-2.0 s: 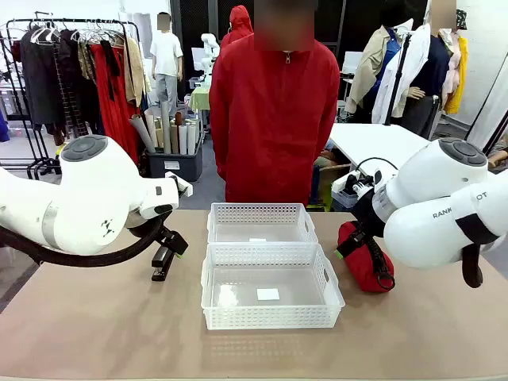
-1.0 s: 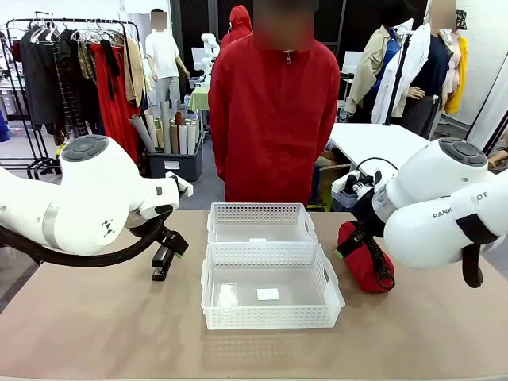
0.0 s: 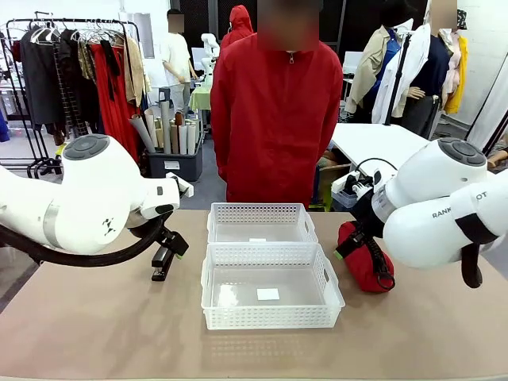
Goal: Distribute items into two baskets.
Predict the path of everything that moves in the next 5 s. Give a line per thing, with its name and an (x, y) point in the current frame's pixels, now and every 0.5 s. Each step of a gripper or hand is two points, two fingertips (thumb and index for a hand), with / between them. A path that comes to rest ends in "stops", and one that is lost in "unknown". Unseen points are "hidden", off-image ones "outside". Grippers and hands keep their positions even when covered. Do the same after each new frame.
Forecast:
hand on the right: outside outside outside outside outside outside outside outside (315, 216)/(320, 224) (321, 203)/(325, 207) (326, 191)/(330, 191)
robot's left gripper: (181, 255)/(155, 240) (179, 245)/(152, 232) (185, 217)/(159, 216) (184, 213)/(157, 213) (195, 192)/(167, 202) (196, 123)/(176, 151) (180, 102)/(169, 136) (171, 88)/(170, 127) (169, 79)/(170, 120) (169, 71)/(170, 113) (170, 73)/(171, 114)
robot's right gripper: (362, 237)/(339, 253) (350, 229)/(326, 241) (350, 212)/(328, 208) (349, 215)/(326, 211) (327, 199)/(308, 179) (328, 139)/(319, 102) (354, 123)/(355, 83) (360, 123)/(361, 84) (360, 119)/(362, 79) (361, 110)/(365, 68) (361, 111)/(365, 69)

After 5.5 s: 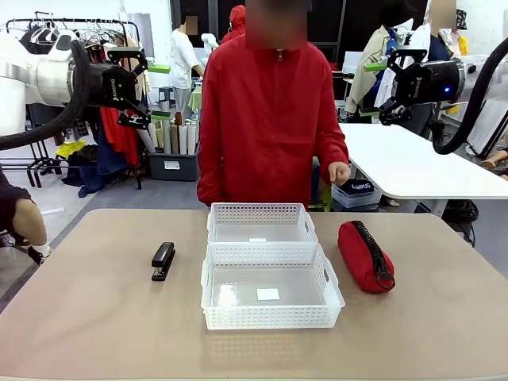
hand on the right: (332, 179)/(335, 175) (336, 181)/(347, 189) (340, 184)/(356, 202) (339, 185)/(353, 204) (339, 184)/(352, 203) (341, 183)/(352, 203) (341, 183)/(352, 203) (340, 183)/(352, 203) (339, 183)/(352, 204) stops
robot's right gripper: (361, 111)/(365, 69) (361, 111)/(365, 69) (361, 111)/(365, 69) (361, 111)/(365, 69) (360, 122)/(358, 83) (368, 136)/(345, 114) (400, 153)/(366, 142) (408, 157)/(373, 148) (399, 195)/(364, 192) (387, 222)/(354, 219) (386, 235)/(354, 233)

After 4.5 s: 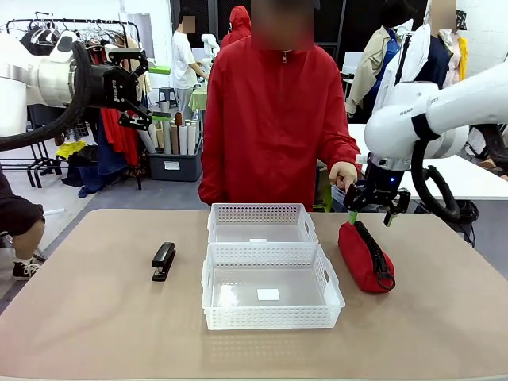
red zippered pencil pouch: (366, 257) (366, 257) (366, 257) (370, 241) (373, 225) (376, 196) (377, 148) (383, 110) (399, 89) (412, 84) (410, 87)
hand on the right: (338, 184)/(349, 205) (337, 185)/(348, 205) (334, 186)/(346, 206) (327, 195)/(337, 211) (320, 205)/(328, 216) (314, 211)/(320, 219) (311, 213)/(315, 221) (310, 214)/(314, 221) (310, 214)/(314, 221) (311, 214)/(314, 221) (311, 208)/(313, 215)
robot's right gripper: (387, 222)/(354, 219) (386, 235)/(354, 233) (382, 241)/(357, 240) (373, 241)/(365, 241) (374, 227)/(370, 227) (378, 181)/(374, 180) (380, 128)/(376, 128) (383, 92)/(379, 92) (402, 73)/(397, 73) (414, 69)/(409, 68) (412, 71)/(407, 70)

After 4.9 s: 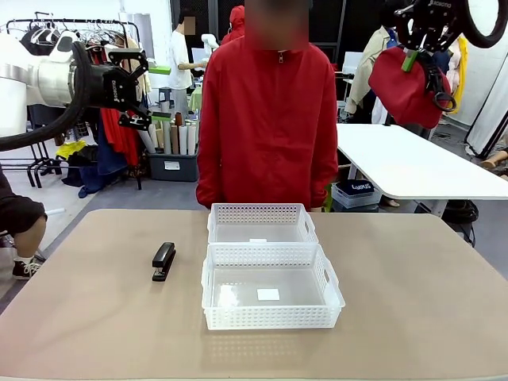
red zippered pencil pouch: (410, 87) (410, 87) (410, 87) (410, 87) (410, 87) (395, 89) (367, 97) (333, 108) (307, 125) (295, 144) (292, 157)
hand on the left: outside outside (210, 214)/(206, 222) (211, 215)/(207, 224) (211, 215)/(207, 224) (216, 214)/(212, 223) (217, 214)/(213, 222) (217, 214)/(214, 222) (217, 193)/(213, 201) (232, 155)/(217, 150) (244, 141)/(218, 123)
hand on the right: (312, 214)/(316, 221) (305, 182)/(303, 187) (291, 196)/(294, 217) (289, 216)/(292, 244) (289, 214)/(293, 242) (290, 213)/(293, 241) (291, 212)/(294, 240) (291, 212)/(295, 239) (288, 190)/(291, 205) (296, 184)/(301, 192) (306, 201)/(312, 208)
robot's right gripper: (412, 71)/(407, 70) (412, 71)/(407, 70) (412, 71)/(407, 70) (412, 71)/(407, 70) (412, 71)/(407, 70) (402, 72)/(398, 72) (370, 80)/(367, 81) (332, 94)/(331, 96) (305, 112)/(305, 114) (293, 135)/(293, 137) (291, 146)/(292, 149)

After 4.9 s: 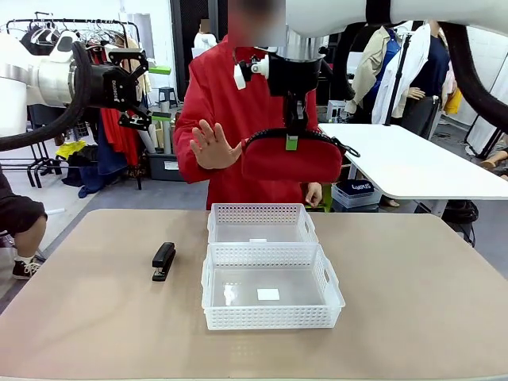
red zippered pencil pouch: (291, 156) (294, 157) (294, 158) (294, 159) (294, 159) (294, 159) (294, 159) (292, 161) (283, 187) (278, 215) (275, 233)
hand on the left: (243, 143)/(217, 124) (248, 136)/(218, 121) (250, 137)/(221, 123) (244, 147)/(228, 142) (240, 185)/(239, 200) (250, 220)/(245, 247) (248, 220)/(243, 247) (241, 219)/(235, 246) (240, 220)/(234, 247) (242, 220)/(237, 247) (245, 221)/(239, 247)
hand on the right: (306, 199)/(313, 206) (306, 207)/(311, 212) (308, 209)/(313, 213) (310, 210)/(314, 214) (307, 208)/(310, 212) (300, 205)/(302, 210) (304, 206)/(306, 212) (306, 207)/(308, 213) outside outside (317, 209)/(321, 214)
robot's right gripper: (291, 145)/(292, 147) (293, 145)/(294, 147) (292, 147)/(293, 150) (292, 147)/(293, 150) (292, 147)/(293, 150) (292, 147)/(293, 149) (292, 147)/(293, 149) (291, 150)/(292, 152) (281, 174)/(282, 176) (274, 210)/(275, 212) (275, 222)/(276, 225)

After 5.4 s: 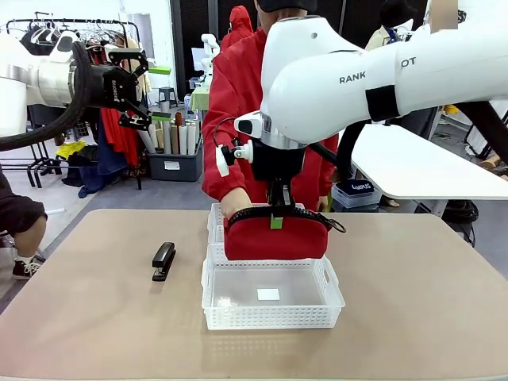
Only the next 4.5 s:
red zippered pencil pouch: (276, 234) (273, 247) (270, 260) (266, 270) (264, 276) (261, 282) stops
hand on the left: (247, 222)/(242, 247) (248, 219)/(244, 243) (249, 217)/(246, 238) (249, 215)/(248, 236) outside outside outside outside outside outside
robot's right gripper: (275, 223)/(276, 226) (276, 235)/(277, 238) (270, 252)/(271, 255) (264, 259)/(264, 262) (257, 268)/(258, 271) (257, 274)/(258, 278) (257, 267)/(260, 284) (259, 250)/(264, 278) stops

